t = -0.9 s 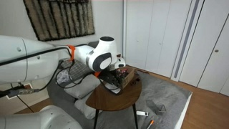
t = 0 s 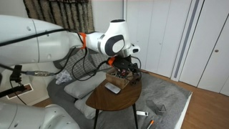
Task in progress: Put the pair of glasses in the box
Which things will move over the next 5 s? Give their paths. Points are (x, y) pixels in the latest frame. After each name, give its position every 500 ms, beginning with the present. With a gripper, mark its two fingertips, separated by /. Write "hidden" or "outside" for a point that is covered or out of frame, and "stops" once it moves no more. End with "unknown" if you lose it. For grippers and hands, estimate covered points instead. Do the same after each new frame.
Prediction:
black sunglasses: (135, 81) (135, 81) (135, 81) (135, 81) (135, 81) (135, 81) (135, 81) (135, 81) (135, 81) (133, 76) (130, 69)
gripper: (134, 76)/(123, 72) (148, 71)/(137, 69) (147, 71)/(135, 67) (146, 76)/(135, 72) (145, 81)/(136, 76) (145, 82)/(136, 77) (143, 81)/(136, 77) (140, 82)/(136, 79) (138, 81)/(134, 78) (136, 80)/(136, 80) (140, 68)/(140, 68)

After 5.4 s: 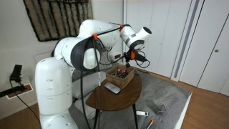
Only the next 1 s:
black sunglasses: (128, 64) (120, 66) (122, 72)
gripper: (127, 62)/(127, 62) (118, 63)/(118, 63) (122, 69)/(120, 68)

